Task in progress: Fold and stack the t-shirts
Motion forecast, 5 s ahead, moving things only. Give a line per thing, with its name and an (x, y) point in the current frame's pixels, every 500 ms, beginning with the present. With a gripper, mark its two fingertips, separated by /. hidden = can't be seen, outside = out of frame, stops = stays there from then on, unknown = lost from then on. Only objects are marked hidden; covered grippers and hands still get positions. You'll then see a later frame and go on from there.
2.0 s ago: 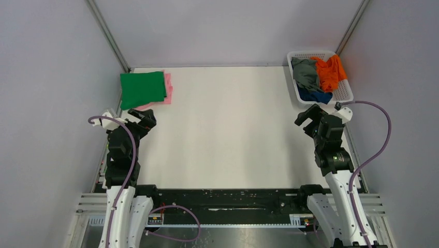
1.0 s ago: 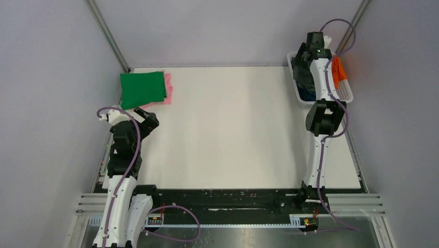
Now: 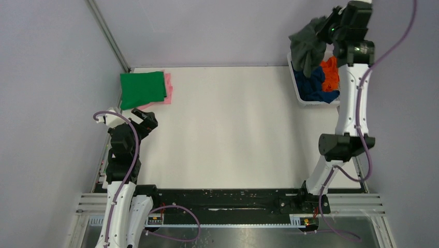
dark grey t-shirt: (307, 47) (258, 45) (230, 140) (230, 142) (230, 142) (230, 142) (230, 142) (235, 133) (228, 123) (220, 133) (219, 137)
robot's left gripper: (137, 125)/(152, 113) (137, 125)/(152, 113) (137, 126)/(152, 114) (167, 134)/(181, 124) (192, 133)/(207, 127) (205, 128)/(217, 126) (208, 130)/(208, 130) (194, 113)/(194, 113) (155, 103)/(155, 103) (158, 81)/(158, 81) (174, 94)/(191, 90)
robot's right gripper: (321, 25)/(321, 26) (266, 23)/(266, 23) (238, 110)/(249, 108) (265, 133)/(286, 134) (265, 135)/(283, 140) (258, 132)/(271, 137) (258, 134)/(258, 134) (266, 121)/(266, 121) (289, 112)/(289, 112) (281, 110)/(282, 110) (262, 123)/(280, 128)

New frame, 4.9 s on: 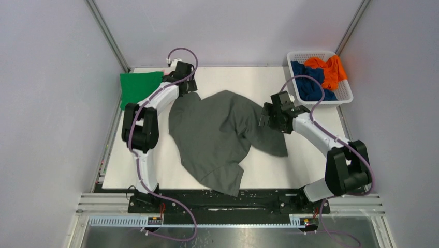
dark grey t-shirt: (218, 137) (220, 135) (223, 130) (222, 122) (221, 119) (221, 119) (221, 119) (221, 120) (220, 121) (218, 123) (213, 118)
robot's left gripper: (173, 92)/(190, 88) (188, 120)/(206, 115) (198, 136)/(214, 130) (199, 105)/(214, 98) (183, 127)/(200, 120) (176, 162)/(189, 156) (188, 156)/(188, 156) (183, 157)/(183, 157) (176, 159)/(176, 159) (170, 154)/(170, 154) (161, 137)/(161, 137)
robot's right gripper: (261, 124)/(280, 128) (259, 126)/(276, 131) (254, 133)/(271, 138) (240, 142)/(256, 147) (252, 138)/(270, 143) (261, 145)/(279, 150) (264, 147)/(283, 153) (260, 161)/(277, 164) (261, 163)/(272, 165) (270, 160)/(270, 160) (273, 143)/(273, 143)

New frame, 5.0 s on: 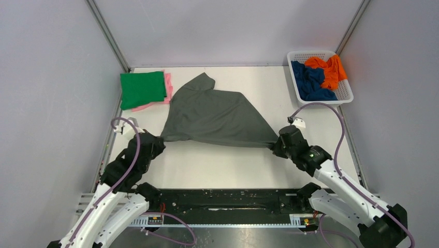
dark grey t-shirt: (213, 117) (202, 131) (197, 152) (210, 161) (220, 153) (223, 144) (221, 137) (221, 137) (221, 130) (222, 121) (222, 121)
robot's left gripper: (162, 139)/(162, 139) (144, 120)/(144, 120) (95, 116)/(95, 116) (116, 99)/(116, 99) (172, 98)/(172, 98) (182, 87)/(183, 87) (177, 81)/(194, 77) (181, 132)/(198, 126) (186, 130)/(202, 123) (184, 124)/(199, 117) (177, 167)/(194, 162)
robot's right gripper: (273, 146)/(273, 146) (279, 124)/(279, 124) (310, 121)/(310, 121) (310, 116)/(311, 116) (282, 116)/(282, 116) (275, 105)/(277, 105) (268, 88)/(285, 95) (252, 133)/(269, 137) (249, 134)/(266, 139) (254, 122)/(270, 128) (276, 130)/(292, 140)

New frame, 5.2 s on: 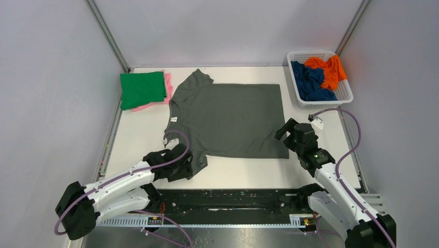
dark grey t-shirt: (222, 121) (222, 121) (222, 121) (222, 121) (223, 120) (224, 117) (224, 112) (225, 110) stops
robot's left gripper: (181, 177)/(192, 174) (190, 174)/(190, 174) (192, 170)/(192, 170) (193, 168)/(193, 168) (194, 162)/(194, 162) (194, 145)/(194, 145) (189, 119)/(189, 119) (186, 106)/(186, 106) (174, 104)/(189, 96) (189, 116)/(204, 108) (199, 108)/(212, 98)
robot's right gripper: (278, 131)/(294, 141) (277, 134)/(292, 145) (277, 150)/(290, 161) (279, 151)/(284, 156) (282, 153)/(282, 153) (281, 144)/(281, 144) (278, 123)/(278, 123) (278, 111)/(278, 111) (274, 100)/(288, 110) (252, 114)/(268, 121) (255, 115)/(271, 122)

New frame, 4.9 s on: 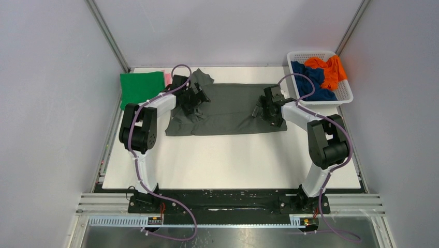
dark grey t-shirt: (225, 108) (225, 107) (225, 110) (226, 113) (226, 114) (225, 125) (228, 145) (230, 150) stops
robot's left gripper: (198, 110)/(211, 101) (201, 106)/(213, 96) (191, 115)/(205, 106) (184, 126)/(199, 117) (183, 129)/(198, 121) (176, 145)/(191, 135) (175, 166)/(190, 155) (172, 173)/(187, 161) (169, 153)/(184, 142) (170, 129)/(187, 119) (178, 104)/(195, 96)
robot's right gripper: (255, 115)/(271, 122) (255, 114)/(272, 120) (254, 118)/(271, 124) (257, 124)/(274, 131) (255, 117)/(271, 124) (258, 128)/(272, 137) (262, 152)/(276, 161) (266, 159)/(281, 169) (269, 142)/(285, 151) (264, 134)/(281, 140) (265, 127)/(284, 132)

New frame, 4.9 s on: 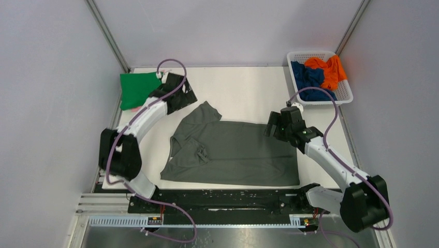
robot's left gripper: (176, 108)/(193, 100) (189, 88)/(205, 83) (202, 101)/(214, 101) (205, 104)/(205, 104) (196, 104)/(196, 104) (196, 105)/(196, 105) (196, 107)/(196, 107) (196, 108)/(196, 108) (196, 109)/(196, 109) (198, 108)/(198, 108) (199, 118)/(199, 118)
robot's right gripper: (266, 129)/(284, 134) (265, 126)/(283, 131) (267, 126)/(286, 131) (271, 127)/(289, 133) (271, 115)/(289, 121) (272, 107)/(289, 112) (270, 103)/(279, 91) (278, 121)/(281, 113) (282, 121)/(282, 120) (282, 122)/(282, 122) (281, 126)/(281, 126)

